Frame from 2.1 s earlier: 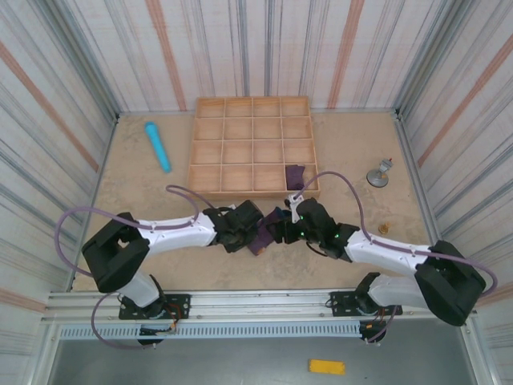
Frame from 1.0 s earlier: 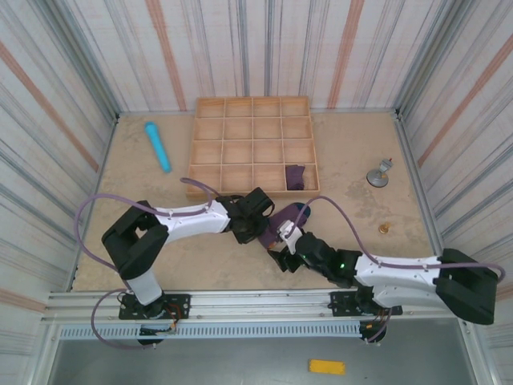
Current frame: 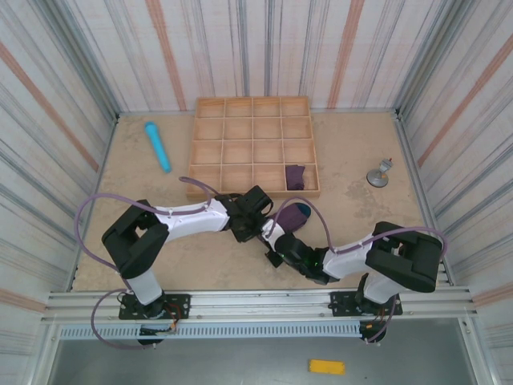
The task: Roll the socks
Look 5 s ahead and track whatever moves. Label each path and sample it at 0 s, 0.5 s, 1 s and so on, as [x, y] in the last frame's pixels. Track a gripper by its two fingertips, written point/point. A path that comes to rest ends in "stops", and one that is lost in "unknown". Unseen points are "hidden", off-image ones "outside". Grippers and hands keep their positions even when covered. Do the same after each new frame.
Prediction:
purple sock with teal toe: [285, 224] [287, 221] [292, 221] [298, 221] [301, 220] [303, 220] [298, 222] [291, 225] [288, 226] stops
robot's left gripper: [256, 232]/[259, 230] [246, 235]/[270, 222] [252, 230]/[269, 223] [264, 228]/[278, 223] [274, 225]/[286, 220] [283, 222]/[283, 221] [280, 223]/[282, 222] [268, 226]/[270, 225] [265, 227]/[267, 226] stops
robot's right gripper: [264, 238]/[266, 236] [269, 232]/[271, 231] [281, 229]/[282, 229] [287, 228]/[288, 228] [290, 228]/[291, 229] [290, 227]/[291, 228] [291, 229]/[301, 233] [280, 244]/[295, 235] [265, 241]/[279, 228] [261, 236]/[273, 226] [265, 243]/[280, 230]

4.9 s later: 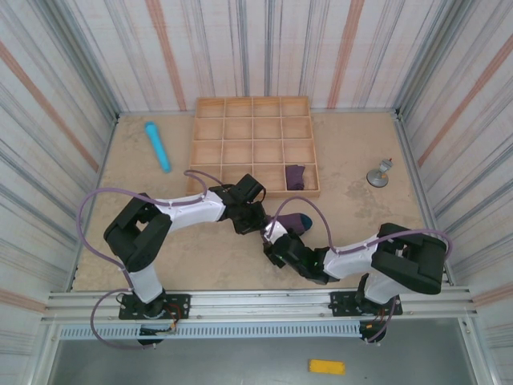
purple sock with teal toe: [285, 226] [285, 225] [285, 224] [289, 225] [298, 227] [306, 230] [313, 233] [315, 233] [304, 229] [275, 221] [267, 222]
robot's left gripper: [261, 227]/[263, 226] [261, 227]/[263, 226] [256, 230]/[264, 225] [247, 229]/[263, 222] [257, 229]/[269, 225] [276, 230]/[288, 227] [285, 230]/[296, 227] [292, 229]/[304, 225] [270, 226]/[283, 220] [249, 236]/[262, 230] [237, 234]/[250, 227]
robot's right gripper: [265, 244]/[279, 231] [263, 240]/[276, 228] [272, 235]/[273, 233] [279, 234]/[281, 233] [288, 235]/[290, 236] [301, 239]/[303, 240] [304, 239]/[305, 240] [307, 238]/[308, 240] [296, 237]/[298, 238] [264, 228]/[266, 228] [257, 231]/[259, 231]

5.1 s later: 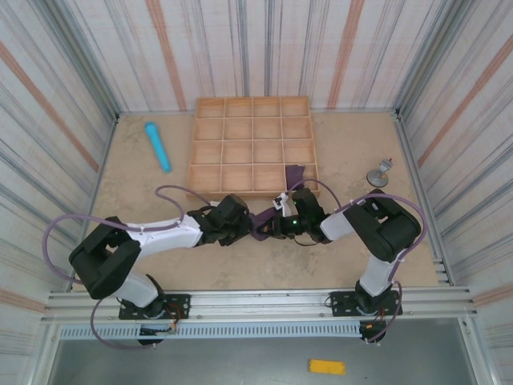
purple sock with teal toe: [266, 222] [269, 221] [269, 222] [268, 224] [266, 227] [264, 228] [260, 227] [260, 231] [262, 233] [264, 235] [268, 237]
robot's left gripper: [239, 233]/[251, 226] [248, 227]/[258, 219] [254, 221]/[257, 218] [253, 224]/[256, 222] [251, 227]/[254, 225] [252, 229]/[256, 227] [249, 232]/[253, 230] [246, 236]/[250, 234] [247, 236]/[251, 234] [253, 237]/[256, 235] [252, 239]/[256, 237]
robot's right gripper: [258, 231]/[259, 231] [259, 228]/[260, 228] [258, 226]/[260, 227] [262, 223]/[272, 225] [279, 227]/[288, 229] [277, 229]/[277, 229] [272, 220]/[272, 220] [263, 224]/[277, 223] [266, 249]/[283, 236] [259, 254]/[273, 237] [256, 248]/[267, 235]

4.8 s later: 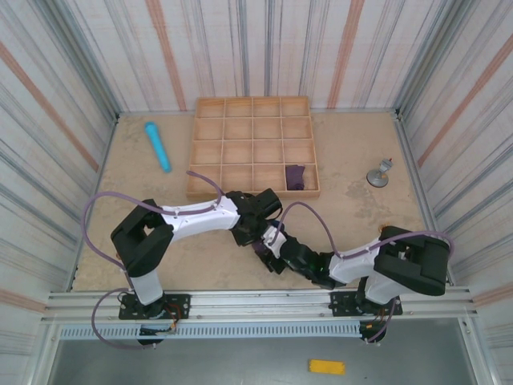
purple sock with teal toe: [266, 237] [271, 236] [275, 235] [280, 236] [287, 237] [289, 238] [292, 238] [284, 237] [268, 237] [266, 234] [266, 231]
robot's left gripper: [252, 239]/[256, 237] [251, 238]/[258, 235] [242, 240]/[263, 227] [245, 238]/[264, 227] [257, 238]/[273, 230] [273, 239]/[287, 232] [284, 236]/[287, 234] [267, 231]/[271, 229] [255, 232]/[259, 230] stops
robot's right gripper: [257, 252]/[269, 236] [261, 243]/[261, 242] [271, 241]/[273, 240] [279, 242]/[281, 241] [289, 243]/[291, 244] [289, 243]/[291, 244] [293, 243]/[296, 245] [287, 242]/[302, 244] [267, 254]/[282, 241] [255, 246]/[267, 231] [260, 239]/[264, 235]

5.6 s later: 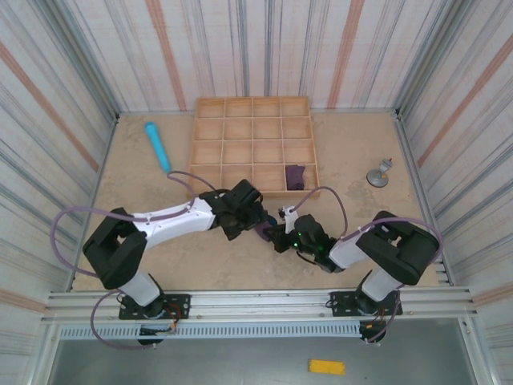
purple sock with teal toe: [267, 227] [268, 223] [270, 222] [273, 221] [276, 220] [277, 218] [276, 215] [275, 213] [274, 212] [275, 210] [274, 202]
robot's left gripper: [241, 231]/[263, 218] [243, 230]/[260, 222] [258, 227]/[271, 219] [266, 222]/[273, 217] [269, 219]/[274, 216] [272, 218]/[277, 215] [271, 215]/[276, 212] [272, 215]/[277, 212] [273, 215]/[278, 212] [273, 215]/[278, 212] [260, 220]/[277, 209]
robot's right gripper: [265, 230]/[267, 229] [272, 229]/[273, 229] [272, 229]/[274, 229] [275, 228]/[276, 229] [280, 231]/[296, 235] [281, 225]/[300, 231] [273, 219]/[287, 222] [270, 223]/[288, 221] [268, 226]/[290, 218] [274, 224]/[281, 221] [278, 222]/[281, 221]

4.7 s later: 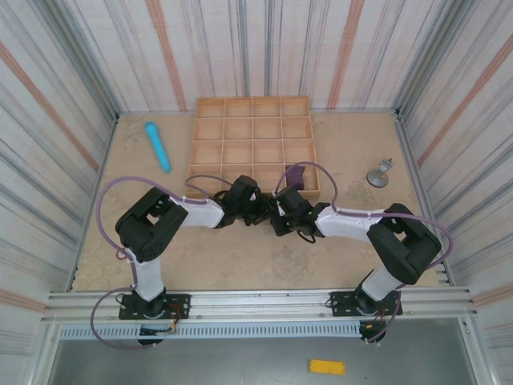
purple sock with teal toe: [275, 210] [274, 197] [270, 167] hidden hidden hidden hidden [261, 180] stops
robot's left gripper: [271, 215]/[279, 210] [254, 210]/[271, 198] [226, 207]/[243, 192] [210, 216]/[230, 202] [208, 218]/[228, 204] [207, 220]/[226, 206] [207, 220]/[226, 206] [191, 198]/[215, 189] [145, 193]/[170, 186] [157, 182]/[183, 182] [158, 182]/[185, 182]
robot's right gripper: [277, 222]/[278, 221] [275, 212]/[278, 211] [273, 177]/[276, 176] [265, 180]/[269, 179] [263, 185]/[266, 185] [257, 187]/[268, 186] [253, 190]/[274, 186] [255, 180]/[282, 174] [316, 184]/[345, 184] [339, 193]/[367, 195] [344, 182]/[371, 185]

